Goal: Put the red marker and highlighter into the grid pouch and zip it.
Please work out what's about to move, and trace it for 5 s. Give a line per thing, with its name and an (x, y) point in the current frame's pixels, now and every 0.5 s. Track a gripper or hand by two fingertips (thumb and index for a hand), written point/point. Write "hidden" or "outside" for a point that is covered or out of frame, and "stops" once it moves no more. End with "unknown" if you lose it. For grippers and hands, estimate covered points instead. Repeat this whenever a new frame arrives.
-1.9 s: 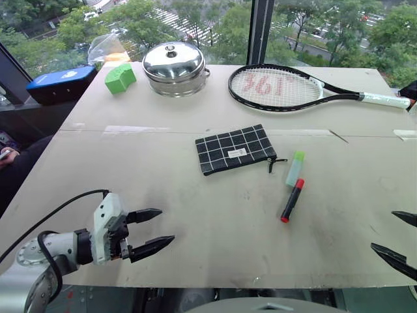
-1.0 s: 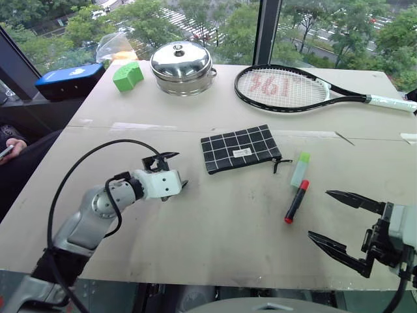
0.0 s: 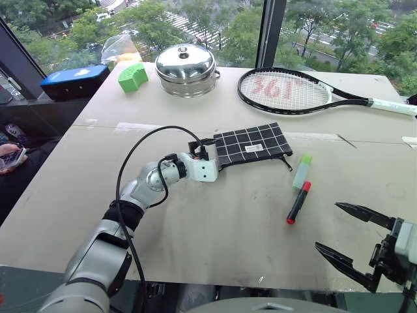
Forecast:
black grid pouch: (252, 145) (254, 145) (248, 146) (242, 147) (237, 148) (235, 150) (234, 150) (235, 149) (235, 148) stops
green highlighter: (302, 171) (304, 172) hidden hidden hidden hidden hidden hidden hidden hidden (293, 169)
left gripper: (220, 140)/(224, 166) (229, 138)/(230, 163) (226, 143)/(227, 161) (223, 148)/(224, 160) (220, 154)/(221, 160) (219, 156)/(220, 161) (216, 156)/(218, 161) (216, 154)/(219, 159) (219, 152)/(221, 156) (220, 149)/(222, 153) (220, 147)/(223, 151)
right gripper: (334, 203)/(315, 244) (334, 202)/(313, 241) (311, 185)/(293, 213) (288, 168)/(272, 184) (267, 156)/(259, 160) (265, 157)/(262, 160) (265, 159)/(263, 161) (266, 158)/(265, 160) (265, 158)/(263, 160) (257, 159)/(255, 161) (255, 159)/(253, 161)
person's hand: (13, 147)/(3, 171) (13, 155)/(26, 156) (9, 156)/(18, 162) (5, 158)/(11, 167) (2, 159)/(4, 171) (1, 161)/(3, 173) (1, 161)/(3, 174) (1, 163)/(2, 175) outside outside outside

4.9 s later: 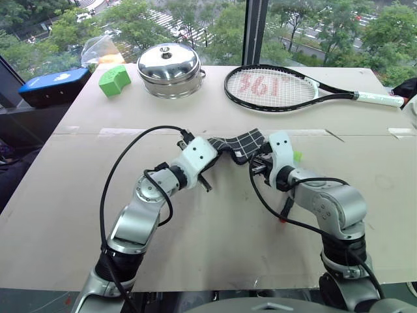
black grid pouch: (233, 146) (235, 147) (236, 147) (234, 146) (234, 145) (235, 149) (236, 155) (237, 161) (240, 163) stops
left gripper: (220, 147)/(223, 151) (219, 146)/(222, 149) (219, 144)/(222, 148) (218, 142)/(221, 146) (218, 141)/(220, 145) (220, 152)/(222, 157) (222, 167)/(225, 172) (225, 181)/(227, 187) (226, 183)/(229, 189) stops
right gripper: (255, 159)/(253, 161) (258, 160)/(256, 162) (261, 161)/(259, 163) (254, 159)/(252, 161) (254, 156)/(252, 158) (256, 158)/(254, 161) (258, 162)/(255, 165) (259, 166)/(257, 170) (260, 174)/(257, 177) (259, 179)/(256, 181) (261, 178)/(258, 181)

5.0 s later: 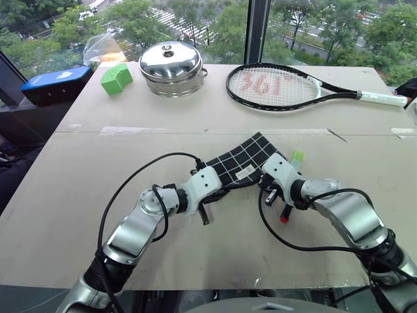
black grid pouch: (242, 164) (242, 165) (242, 161) (241, 157) (242, 150) (248, 147) (257, 149) (254, 146) (251, 146) (248, 150) (243, 150)
left gripper: (227, 184)/(231, 190) (227, 179)/(230, 184) (228, 176)/(231, 181) (229, 172)/(231, 177) (229, 165)/(231, 169) (232, 161)/(235, 166) (234, 159)/(236, 163) (233, 158)/(235, 163) (231, 158)/(234, 163) (229, 158)/(232, 163) (226, 157)/(229, 162)
right gripper: (261, 178)/(258, 181) (245, 191)/(244, 194) (251, 182)/(249, 184) (254, 171)/(253, 173) (251, 163)/(249, 166) (243, 162)/(242, 165) (235, 168)/(234, 170) (245, 155)/(245, 158) (258, 149)/(256, 152) (249, 151)/(246, 158) (258, 155)/(245, 169)

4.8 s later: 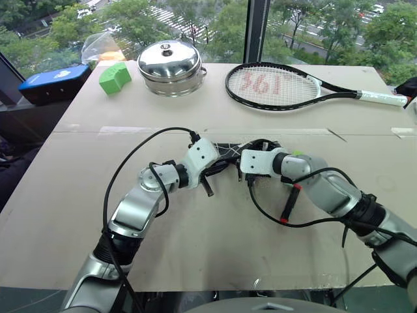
black grid pouch: (245, 153) (241, 147) (237, 142) (243, 145) (247, 147) (247, 151) (245, 150) (242, 146) (239, 143) (236, 141) (246, 146)
red and black marker: (293, 201) (293, 201) (293, 201) (303, 179) (297, 162) (272, 158) (256, 153) hidden hidden hidden hidden
green highlighter: (295, 169) (295, 169) (295, 169) (290, 167) (287, 167) (288, 167) (289, 167) (292, 166) (297, 164) (302, 162) (283, 154)
left gripper: (229, 158)/(231, 163) (223, 155)/(225, 160) (217, 152)/(220, 156) (222, 155)/(224, 159) (228, 159)/(231, 164) (233, 165)/(236, 169) (232, 165)/(235, 170) (228, 161)/(230, 166) (223, 157)/(225, 161) (218, 152)/(220, 156) (226, 158)/(228, 162)
right gripper: (248, 145)/(236, 161) (273, 170)/(259, 180) (298, 195)/(281, 199) (300, 174)/(293, 180) (288, 155)/(286, 162) (268, 152)/(267, 158) (268, 140)/(264, 159) (278, 140)/(273, 162) (292, 152)/(287, 166) (306, 164)/(300, 170) (293, 157)/(290, 164)

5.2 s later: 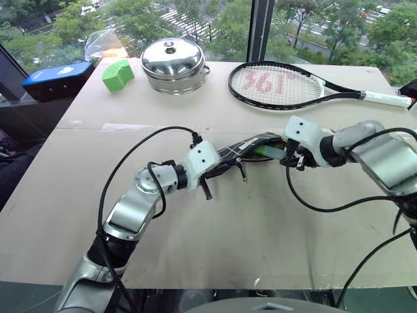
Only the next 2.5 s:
black grid pouch: (250, 149) (250, 153) (262, 149) (262, 152) stops
green highlighter: (274, 153) (259, 155) (263, 151) hidden hidden hidden
left gripper: (230, 160)/(233, 165) (238, 166)/(240, 171) (241, 159)/(242, 163) (238, 160)/(239, 165) stops
right gripper: (283, 154)/(280, 162) (267, 145)/(266, 164) (262, 166)/(248, 187) (245, 168)/(238, 178) (244, 165)/(243, 168) (281, 157)/(280, 160)

